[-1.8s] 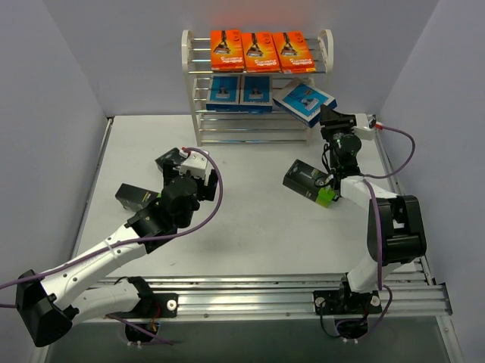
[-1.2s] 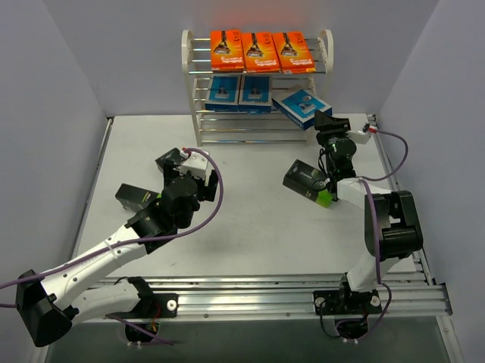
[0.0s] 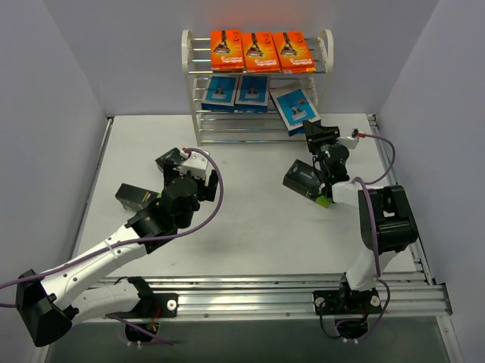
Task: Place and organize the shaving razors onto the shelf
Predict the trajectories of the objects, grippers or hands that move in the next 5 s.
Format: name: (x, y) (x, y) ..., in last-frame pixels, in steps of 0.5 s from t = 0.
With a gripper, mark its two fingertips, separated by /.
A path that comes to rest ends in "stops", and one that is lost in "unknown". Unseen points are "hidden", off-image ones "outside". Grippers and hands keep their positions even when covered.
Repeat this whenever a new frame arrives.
blue razor box: (295, 109) (293, 110) (292, 101) (289, 95) (289, 93) (290, 94) (291, 94) (290, 92) (290, 93) (290, 95) (290, 98)
robot's right gripper: (305, 122)/(306, 126) (299, 125)/(299, 130) (297, 116)/(297, 120) (296, 106)/(296, 111) (294, 104)/(294, 108) (295, 107)/(295, 111) (294, 104)/(294, 109) (294, 97)/(293, 107) (289, 99)/(289, 110) (293, 101)/(294, 114) (292, 108)/(294, 122)

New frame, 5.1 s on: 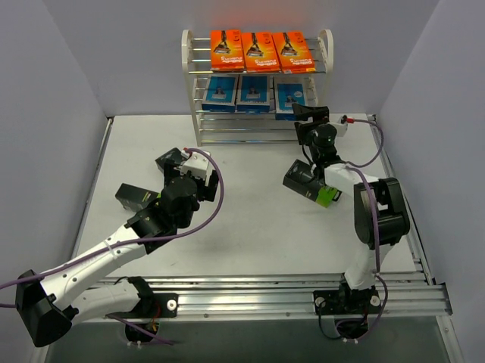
robot's left gripper: (181, 169)/(210, 176) (182, 169)/(211, 177) (182, 169)/(211, 177) (182, 169)/(211, 177) (181, 169)/(210, 177) (179, 168)/(208, 176) (172, 166)/(201, 173) (172, 167)/(200, 174) (174, 169)/(202, 176) (171, 167)/(199, 174) (170, 166)/(199, 174)
robot's right gripper: (295, 105)/(296, 120) (295, 104)/(297, 120) (294, 98)/(296, 113) (294, 95)/(296, 111) (292, 94)/(294, 109) (297, 103)/(300, 118) (299, 131)/(307, 145) (309, 177)/(325, 192) (321, 192)/(337, 209) (342, 195)/(355, 215) (341, 195)/(354, 213)

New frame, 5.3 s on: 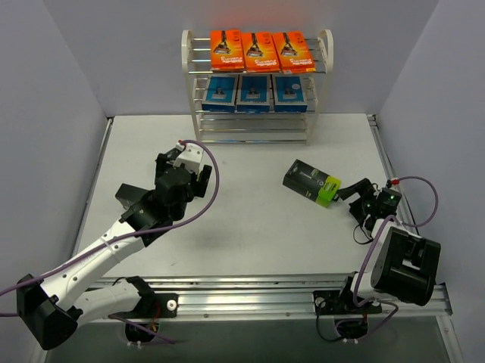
black and green razor box: (311, 183) (311, 183) (311, 183) (303, 182) (283, 187) (266, 192) (260, 194) stops
robot's left gripper: (171, 167)/(199, 174) (172, 167)/(200, 174) (174, 167)/(202, 175) (176, 168)/(204, 177) (179, 169)/(206, 178) (189, 174)/(215, 183) (191, 176)/(217, 185) stops
robot's right gripper: (338, 192)/(350, 208) (333, 188)/(343, 203) (324, 182)/(334, 195) (319, 185)/(325, 192) (292, 191)/(297, 195) (286, 191)/(289, 196) (287, 188)/(287, 188) (286, 188)/(287, 191) (289, 192)/(296, 198) (286, 195)/(294, 203) (279, 196)/(283, 201)

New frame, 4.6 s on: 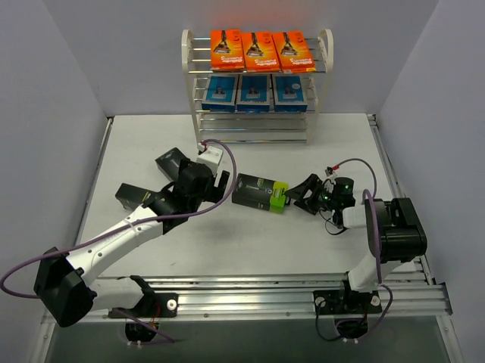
black and green razor box: (260, 194) (259, 194) (257, 193) (257, 189) (259, 182) (266, 165) (274, 148) (280, 138) (282, 131) (285, 127) (290, 124)
robot's left gripper: (193, 177)/(219, 186) (194, 177)/(219, 186) (194, 176)/(219, 185) (194, 177)/(220, 186) (191, 177)/(217, 184) (183, 175)/(210, 180) (175, 170)/(203, 174) (176, 170)/(204, 175) (181, 172)/(208, 176) (186, 173)/(213, 179) (192, 176)/(219, 183)
robot's right gripper: (285, 194)/(293, 202) (279, 196)/(281, 199) (279, 196)/(279, 196) (279, 191)/(280, 192) (281, 187)/(281, 188) (288, 172)/(288, 173) (294, 158)/(294, 159) (294, 144)/(294, 145) (293, 142)/(293, 143) (292, 135)/(292, 137) (293, 136)/(293, 137)

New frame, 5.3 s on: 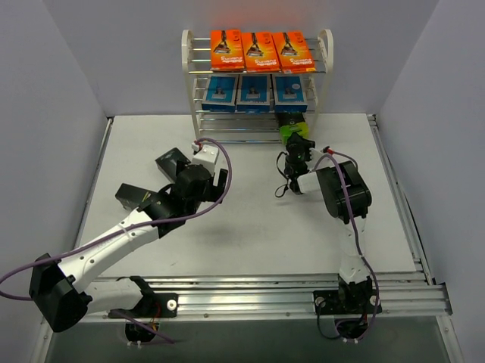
robot's right gripper: (294, 133)/(294, 134) (295, 130)/(295, 131) (294, 132)/(294, 133) (292, 127)/(292, 129) (291, 122)/(291, 131) stops

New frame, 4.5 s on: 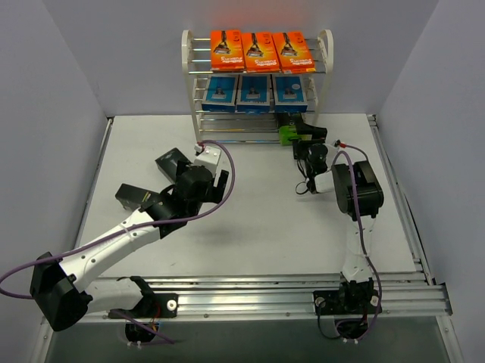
robot's left gripper: (191, 176)/(218, 184) (191, 176)/(218, 184) (191, 176)/(217, 184) (188, 175)/(215, 182) (159, 167)/(187, 168) (124, 164)/(154, 159) (95, 167)/(125, 155) (79, 172)/(109, 156) (78, 172)/(107, 155) (79, 171)/(109, 155) (82, 171)/(112, 155)
robot's right gripper: (296, 120)/(293, 137) (294, 121)/(291, 138) (292, 125)/(291, 144) (290, 135)/(292, 153) (245, 168)/(257, 182) (199, 204)/(215, 208) (170, 202)/(189, 188) (161, 205)/(176, 186) (154, 217)/(165, 197) (156, 211)/(162, 202) (163, 214)/(169, 204)

